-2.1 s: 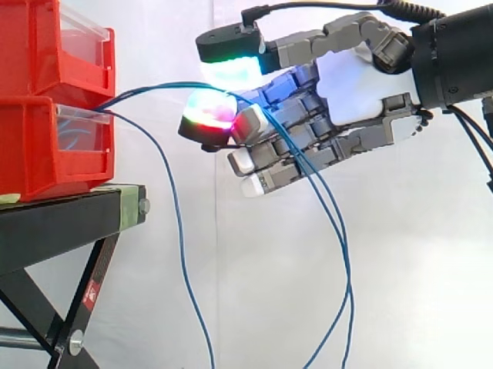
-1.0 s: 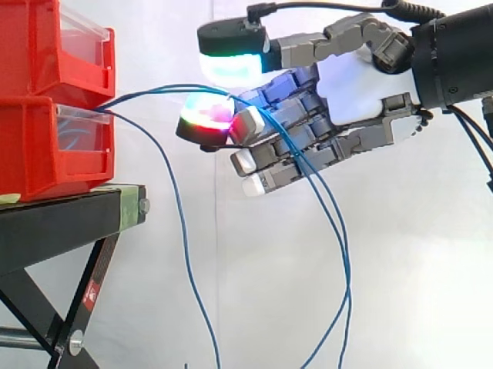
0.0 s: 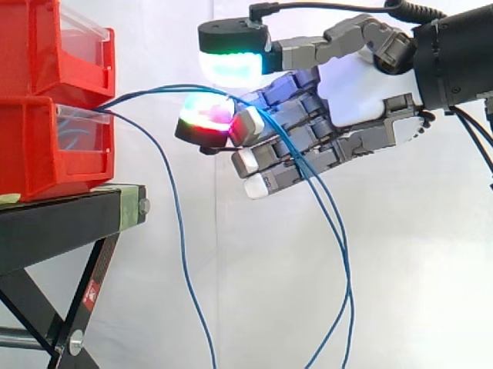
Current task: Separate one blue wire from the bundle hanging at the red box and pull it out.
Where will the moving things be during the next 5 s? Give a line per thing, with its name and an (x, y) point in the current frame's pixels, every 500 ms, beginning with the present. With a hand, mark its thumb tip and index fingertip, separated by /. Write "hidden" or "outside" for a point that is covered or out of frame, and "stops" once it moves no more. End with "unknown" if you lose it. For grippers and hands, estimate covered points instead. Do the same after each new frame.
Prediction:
five-fingered robot hand: (211, 72)/(208, 100) (211, 78)/(207, 98) (213, 83)/(206, 96) (212, 79)/(205, 94) (208, 68)/(204, 93) (209, 71)/(204, 93) (209, 74)/(204, 93) (209, 73)/(204, 93) (208, 67)/(204, 92) (208, 68)/(204, 92) (209, 71)/(203, 92)

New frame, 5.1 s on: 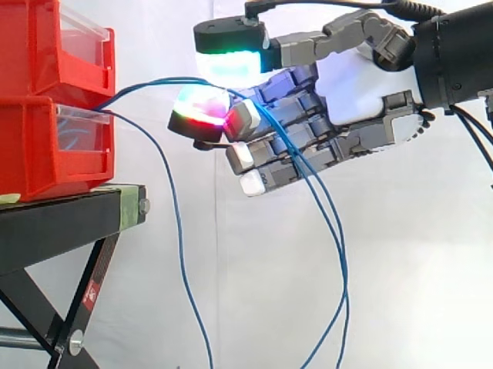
blue wire: (291, 153) (291, 153) (293, 153) (295, 153) (296, 153) (297, 154) (297, 153) (297, 153) (290, 150) (281, 146) (277, 143)
blue wire: (296, 151) (296, 151) (299, 151) (302, 151) (303, 152) (303, 153) (303, 152) (303, 153) (295, 151) (285, 149) (281, 147)
five-fingered robot hand: (209, 72)/(203, 91) (209, 72)/(203, 91) (210, 73)/(204, 93) (210, 75)/(205, 95) (208, 64)/(205, 96) (209, 69)/(207, 99) (210, 72)/(205, 95) (211, 76)/(206, 96) (211, 74)/(206, 91) (210, 70)/(206, 85) (210, 67)/(207, 80)

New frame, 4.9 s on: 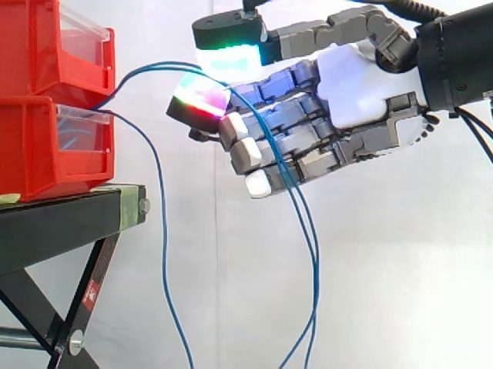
blue wire: (273, 143) (294, 142) (319, 141) (305, 143) (302, 143) (304, 142) (307, 141) (307, 141) (304, 141) (299, 143) (299, 142)
blue wire: (277, 147) (299, 145) (326, 142) (312, 148) (311, 151) (313, 153) (316, 154) (316, 154) (315, 156) (309, 163) (309, 165)
five-fingered robot hand: (210, 67)/(206, 80) (210, 67)/(208, 81) (211, 70)/(209, 85) (213, 78)/(211, 91) (214, 82)/(211, 91) (213, 77)/(213, 85) (212, 68)/(215, 79) (210, 53)/(216, 79) (209, 54)/(216, 79) (209, 57)/(216, 79) (209, 47)/(217, 78)

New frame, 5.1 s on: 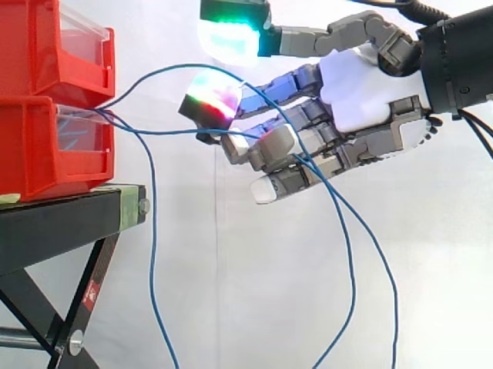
blue wire: (300, 141) (300, 141) (298, 142) (296, 143) (295, 143) (293, 148) (282, 174) (271, 216) (279, 228) (295, 196) (304, 168)
blue wire: (310, 165) (310, 170) (307, 170) (300, 170) (253, 191) (192, 229) (198, 235) (190, 235) (184, 236) (178, 236) (182, 234)
five-fingered robot hand: (209, 45)/(217, 78) (210, 52)/(218, 79) (210, 55)/(218, 79) (210, 57)/(218, 79) (210, 58)/(219, 79) (217, 76)/(226, 95) (250, 155)/(261, 166) (290, 223)/(301, 232) (334, 242)/(339, 253) (321, 200)/(323, 211) (304, 160)/(303, 176)

